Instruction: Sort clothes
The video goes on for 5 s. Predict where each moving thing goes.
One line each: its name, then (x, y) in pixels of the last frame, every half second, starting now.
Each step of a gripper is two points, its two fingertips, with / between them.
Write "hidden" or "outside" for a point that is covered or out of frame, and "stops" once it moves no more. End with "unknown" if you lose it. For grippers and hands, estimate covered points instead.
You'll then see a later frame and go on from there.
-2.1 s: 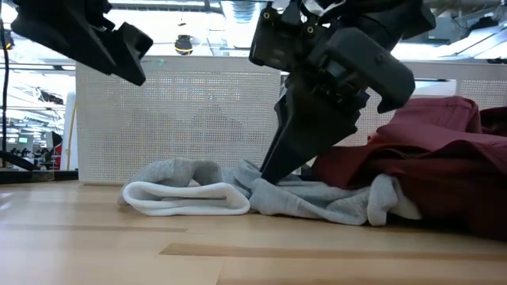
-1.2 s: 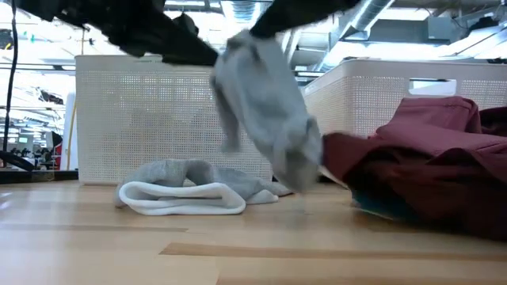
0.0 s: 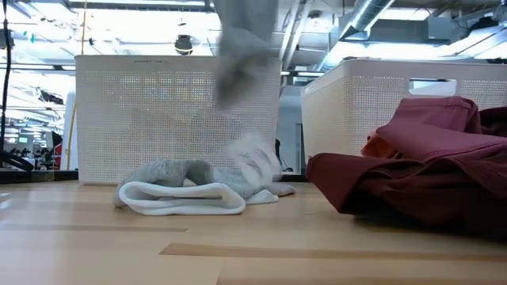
gray sock with paper tag: (246, 40) (215, 9) (208, 17) (193, 67) hidden hidden hidden hidden hidden hidden hidden
left gripper: outside outside outside (185, 43)/(190, 39) (164, 78)/(173, 74) (164, 71)/(180, 68) (176, 44)/(185, 42) outside outside outside outside

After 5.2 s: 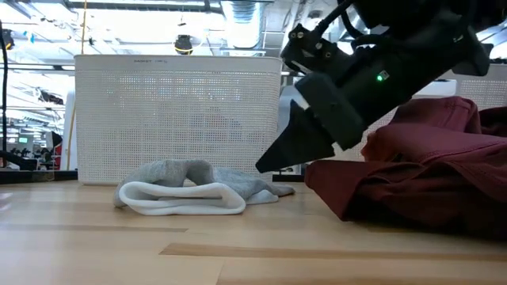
gray sock: (198, 179) (198, 179) (196, 179) (194, 180) (205, 175) (233, 116) (251, 58) (249, 36) (252, 32) (248, 25) (221, 24)
right gripper: (259, 172)/(256, 165) (233, 135)/(229, 127) (229, 158)/(225, 151) (222, 180)/(217, 173) (217, 169)/(212, 163) (230, 69)/(226, 63) outside outside outside outside outside

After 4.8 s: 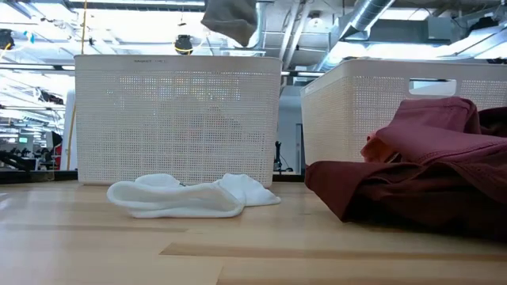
gray sock: (231, 14) (206, 40) (190, 62) hidden hidden hidden hidden hidden hidden hidden hidden
left gripper: outside (204, 4)/(209, 1) (184, 51)/(189, 48) (169, 85)/(176, 82) (163, 92)/(180, 88) (170, 71)/(189, 68) outside outside outside outside (163, 111)/(187, 108)

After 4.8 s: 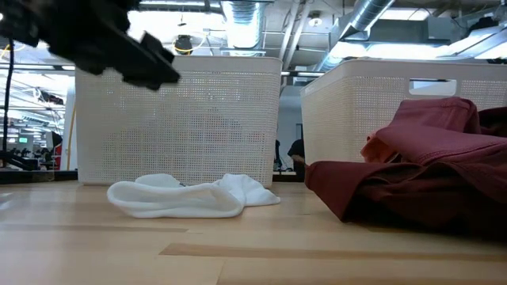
white sock: (190, 197) (190, 197) (196, 196) (198, 195) (214, 182) (252, 106) (267, 74) (261, 79) (259, 81) (275, 39) hidden
left gripper: (156, 87)/(178, 80) (173, 146)/(200, 151) (208, 192)/(231, 181) (215, 191)/(223, 186) (231, 175)/(236, 170) (241, 79)/(246, 72) (250, 22)/(255, 15) (251, 6)/(256, 1) (246, 4)/(253, 0) outside (154, 43)/(175, 46)
right gripper: outside outside outside outside outside outside (265, 7)/(273, 2) (266, 18)/(272, 12) (269, 25)/(271, 19) outside outside

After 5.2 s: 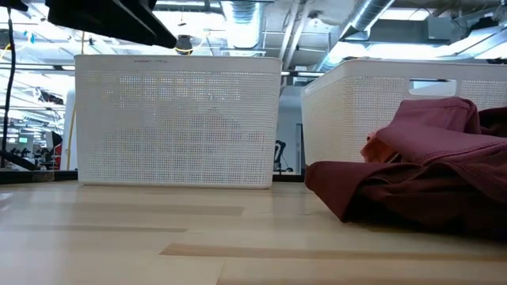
left gripper: (154, 43)/(175, 46) (149, 37)/(170, 44) (145, 33)/(166, 43) (145, 32)/(167, 41) (144, 30)/(168, 40) (149, 33)/(171, 43) (154, 37)/(174, 45) (162, 38)/(180, 46) (165, 38)/(183, 46) (171, 33)/(187, 37) (174, 33)/(191, 37)
right gripper: outside outside (404, 59)/(401, 55) (408, 89)/(403, 85) (412, 119)/(406, 116) (410, 104)/(400, 101) (408, 90)/(394, 87) (383, 45)/(373, 40) outside (405, 13)/(409, 9) (412, 63)/(422, 57)

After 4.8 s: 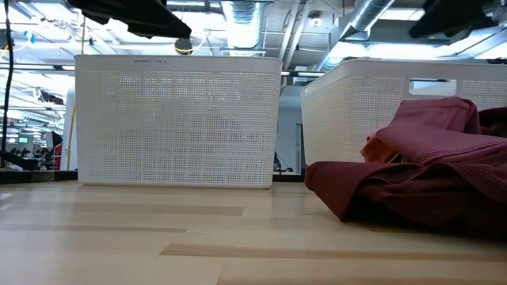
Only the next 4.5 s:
light maroon garment: (448, 135) (448, 137) (447, 143) (446, 149) (445, 154) (436, 135) (424, 112) (406, 71) (355, 56) (304, 42)
left gripper: (173, 32)/(190, 36) (175, 34)/(193, 37) (184, 52)/(202, 54) (194, 70)/(212, 70) (203, 85)/(223, 84) (216, 60)/(233, 58) (231, 34)/(246, 31) (260, 2)/(271, 0) outside outside
right gripper: (411, 36)/(418, 30) (414, 104)/(428, 98) (422, 122)/(428, 116) (430, 140)/(428, 134) (434, 155)/(428, 149) (395, 114)/(389, 108) (364, 82)/(358, 76) outside outside outside

